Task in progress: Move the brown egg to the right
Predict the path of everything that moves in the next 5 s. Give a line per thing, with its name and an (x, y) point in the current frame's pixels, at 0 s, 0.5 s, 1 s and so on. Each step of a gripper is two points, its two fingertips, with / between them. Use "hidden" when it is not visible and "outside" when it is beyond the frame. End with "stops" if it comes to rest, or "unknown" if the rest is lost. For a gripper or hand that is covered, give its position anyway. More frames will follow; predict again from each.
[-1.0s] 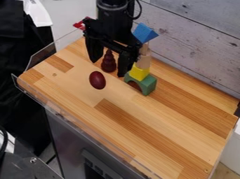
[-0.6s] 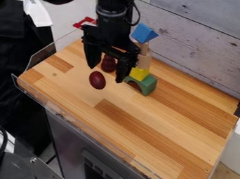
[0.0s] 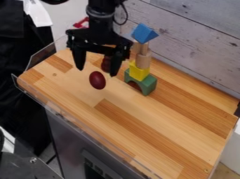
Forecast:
brown egg: (97, 80) (97, 80) (97, 80) (97, 80) (97, 80) (97, 81) (96, 81) (101, 74) (125, 75) (153, 86) (170, 86)
black robot gripper: (81, 70)/(112, 76) (82, 75)/(113, 77) (81, 77)/(110, 77) (83, 79)/(111, 78) (85, 81)/(109, 79) (86, 82)/(107, 81) (87, 84)/(105, 83) (91, 74)/(109, 78) (116, 72)/(134, 81) (147, 83)/(163, 93) (164, 82)/(179, 94)

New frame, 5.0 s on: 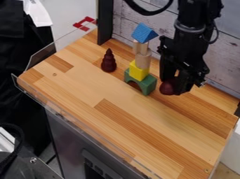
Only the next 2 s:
brown egg: (170, 86) (170, 93) (172, 99) (174, 107) (175, 111)
black robot gripper: (164, 82)/(179, 94) (165, 89)/(179, 101) (166, 95)/(180, 107) (168, 102)/(182, 115) (169, 107)/(183, 119)

